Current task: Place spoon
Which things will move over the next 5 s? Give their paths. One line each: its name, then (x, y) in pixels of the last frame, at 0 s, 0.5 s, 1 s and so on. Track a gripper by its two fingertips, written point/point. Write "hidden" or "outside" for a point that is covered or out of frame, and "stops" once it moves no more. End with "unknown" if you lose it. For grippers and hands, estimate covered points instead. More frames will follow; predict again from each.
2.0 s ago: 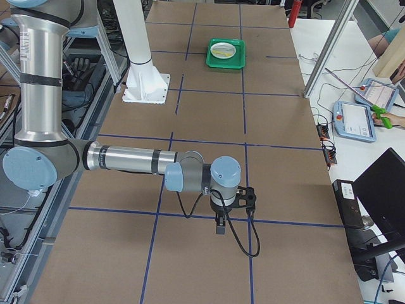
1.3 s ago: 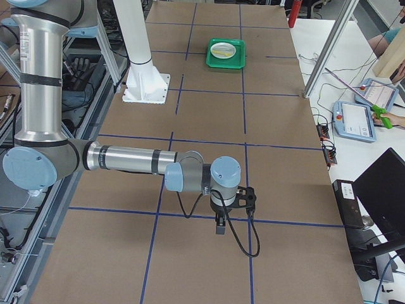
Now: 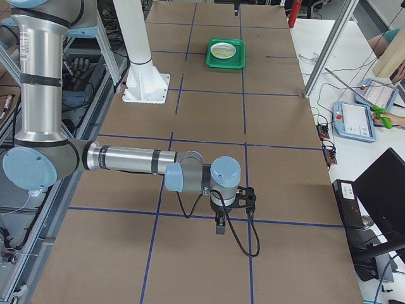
right gripper: (236, 15)/(236, 13) (233, 39)/(233, 37) (230, 47)/(230, 44) (226, 52)/(226, 49) (224, 54)/(224, 52) stops

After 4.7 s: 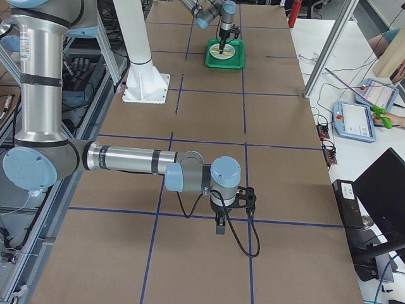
yellow plastic spoon: (221, 52) (222, 55) (223, 58) (224, 60) (223, 61) stops
right gripper: (221, 54)/(221, 52) (222, 56)/(222, 55) (223, 59)/(223, 57) (223, 62)/(223, 60) (223, 63)/(223, 61) (222, 64)/(222, 62) (228, 57)/(228, 55) (235, 49)/(235, 47) outside outside outside

